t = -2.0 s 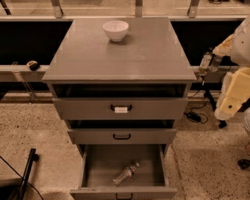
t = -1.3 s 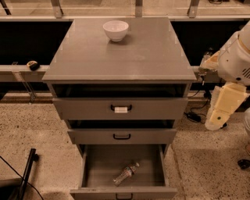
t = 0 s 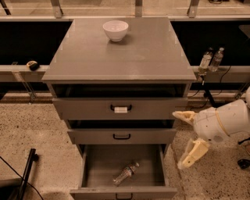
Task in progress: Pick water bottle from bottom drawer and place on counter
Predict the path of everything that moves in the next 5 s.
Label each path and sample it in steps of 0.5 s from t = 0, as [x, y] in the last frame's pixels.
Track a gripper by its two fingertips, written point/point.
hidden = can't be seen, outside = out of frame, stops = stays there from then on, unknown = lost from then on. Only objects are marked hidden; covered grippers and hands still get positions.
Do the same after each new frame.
robot gripper: [173, 114]/[180, 167] [174, 124]/[177, 174] [173, 136]/[174, 182] [167, 138]/[167, 181] [157, 140]/[157, 181] [145, 142]/[145, 181] [138, 144]/[138, 181] [129, 147]/[132, 183] [126, 149]/[131, 183] [126, 150]/[132, 183] [125, 151]/[133, 183]

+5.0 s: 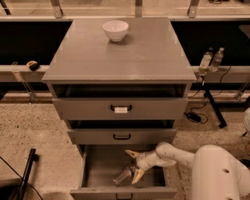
clear plastic water bottle: [126, 174] [126, 174] [126, 174] [126, 174] [126, 174] [126, 174] [127, 175] [128, 174] [131, 172] [134, 170] [135, 168]
robot gripper: [125, 151]/[133, 183] [126, 151]/[133, 182] [125, 153]/[133, 183] [123, 159]/[131, 183] [123, 168]/[129, 180] [125, 168]/[129, 180] [125, 170]/[129, 180] [126, 169]/[130, 179] [130, 166]/[133, 178] [134, 163]/[137, 176] [135, 161]/[138, 174]

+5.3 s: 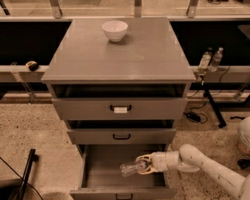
clear plastic water bottle: [136, 167] [134, 157] [133, 147] [132, 137] [134, 127] [135, 116] [139, 100] [144, 79] [146, 57] [143, 57] [140, 56]
robot gripper: [136, 159]/[139, 173] [135, 149]/[138, 163] [133, 138]/[136, 152] [133, 127]/[136, 142] [134, 117]/[139, 132] [136, 106]/[141, 122] [140, 89]/[145, 106] [145, 69]/[148, 87] [147, 47]/[149, 66] [145, 48]/[146, 65] [142, 48]/[142, 64]

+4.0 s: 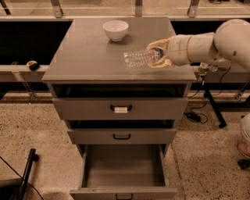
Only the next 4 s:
clear plastic water bottle: [146, 57] [143, 57] [140, 56] [138, 55] [138, 55] [137, 48] [135, 43] [135, 39] [134, 39]
robot gripper: [147, 47]/[149, 66] [145, 48]/[146, 65] [142, 48]/[142, 64] [140, 47]/[140, 63] [140, 45]/[140, 64] [140, 28]/[143, 65] [143, 18]/[147, 60] [151, 10]/[154, 56] [175, 2]/[173, 57]

